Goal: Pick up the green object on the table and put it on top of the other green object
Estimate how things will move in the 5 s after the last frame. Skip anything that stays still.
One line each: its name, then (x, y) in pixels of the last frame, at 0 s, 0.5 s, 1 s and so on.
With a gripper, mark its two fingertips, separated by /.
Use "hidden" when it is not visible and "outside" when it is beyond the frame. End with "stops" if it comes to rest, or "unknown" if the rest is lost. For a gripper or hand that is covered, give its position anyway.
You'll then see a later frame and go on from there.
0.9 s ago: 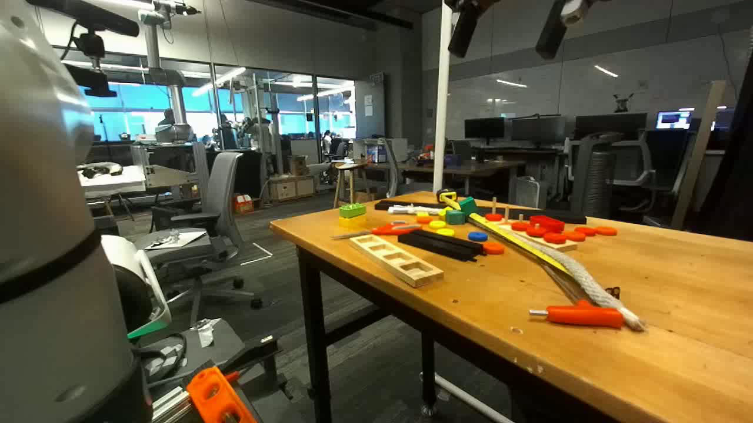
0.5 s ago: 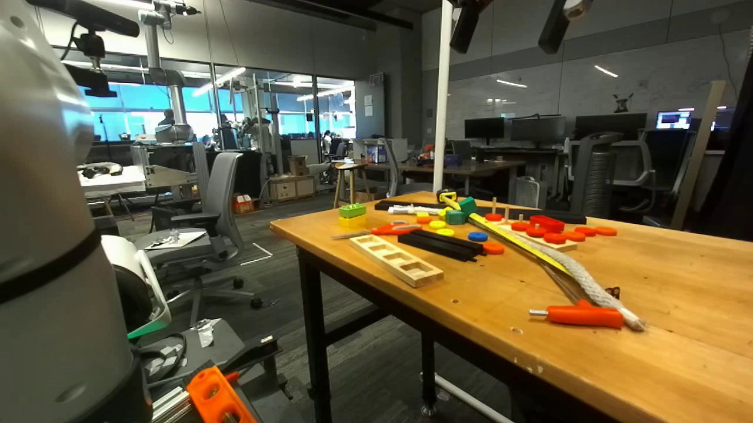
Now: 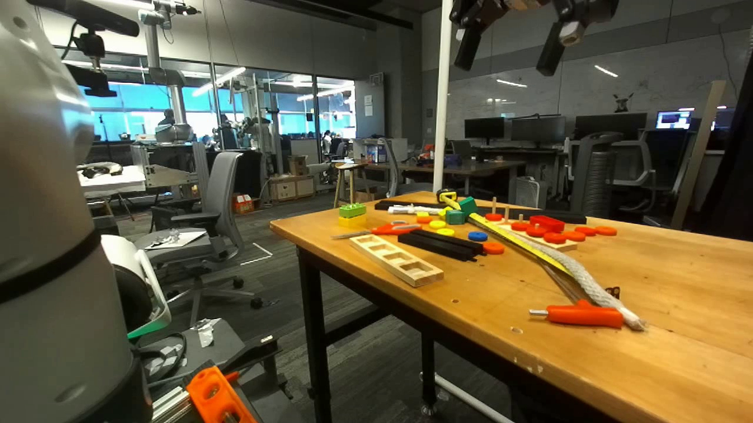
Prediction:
gripper: (545, 73)/(466, 70) (511, 135)/(461, 125) (471, 190)/(438, 177) (475, 205)/(445, 191) (477, 206)/(449, 193) (474, 208)/(449, 194) (482, 212)/(459, 199) (483, 215)/(465, 204) (478, 213)/(472, 209) (483, 212)/(476, 208) (479, 207)/(471, 204)

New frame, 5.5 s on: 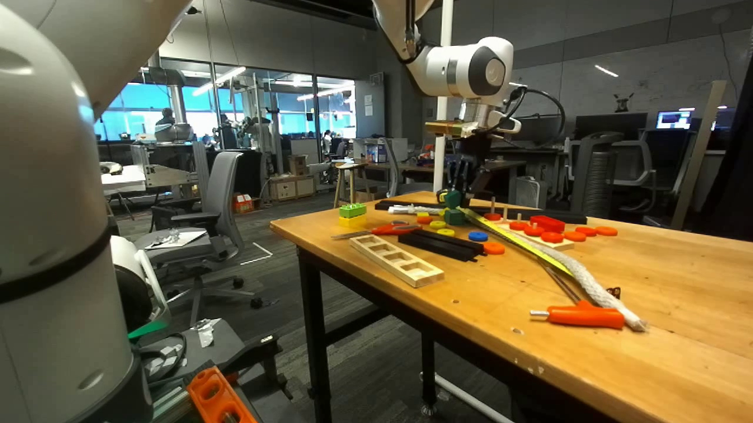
gripper: (465, 208)/(458, 205) (458, 209)/(451, 206) (459, 212)/(452, 209) (464, 213)/(456, 210) (466, 213)/(458, 209) (475, 216)/(453, 207) (479, 200)/(455, 192) (489, 146)/(463, 148) (508, 97)/(478, 107) (536, 99)/(488, 108) (452, 136)/(390, 131)

